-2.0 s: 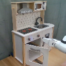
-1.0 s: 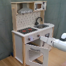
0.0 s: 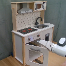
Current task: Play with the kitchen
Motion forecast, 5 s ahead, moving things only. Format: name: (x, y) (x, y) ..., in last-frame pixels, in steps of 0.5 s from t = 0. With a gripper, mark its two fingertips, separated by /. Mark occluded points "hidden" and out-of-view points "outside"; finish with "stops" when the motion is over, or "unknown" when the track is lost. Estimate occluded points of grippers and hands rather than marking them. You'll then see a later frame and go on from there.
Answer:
gripper: (38, 42)/(41, 44) (37, 43)/(40, 46) (36, 43)/(39, 47) (35, 46)/(37, 50) (34, 49)/(36, 53) (34, 52)/(36, 56) (34, 53)/(36, 59) (35, 53)/(36, 59) (36, 53)/(37, 60) (38, 53)/(38, 59) (39, 51)/(40, 58)

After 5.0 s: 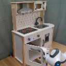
white oven door with window: (37, 57) (37, 55) (37, 54) (36, 52) (34, 51) (33, 50) stops
gripper: (39, 51)/(40, 58) (41, 49)/(42, 56) (42, 46)/(42, 52) (40, 44)/(41, 49) (38, 41)/(39, 47) (37, 42)/(38, 47) (35, 41)/(37, 46) (36, 41)/(37, 46) (35, 40)/(38, 44) (35, 39)/(38, 43) (35, 38)/(38, 41)

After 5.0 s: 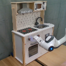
gripper: (35, 38)/(38, 41) (34, 37)/(38, 40) (35, 37)/(38, 39) (35, 37)/(39, 38) (35, 36)/(40, 37) (36, 36)/(41, 36) (38, 37)/(42, 35) (39, 36)/(43, 34) (39, 35)/(43, 34) (39, 36)/(43, 34) (38, 36)/(42, 34)

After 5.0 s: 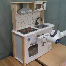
gripper: (38, 36)/(42, 34) (37, 37)/(41, 35) (36, 37)/(39, 35) (38, 36)/(38, 36) stops

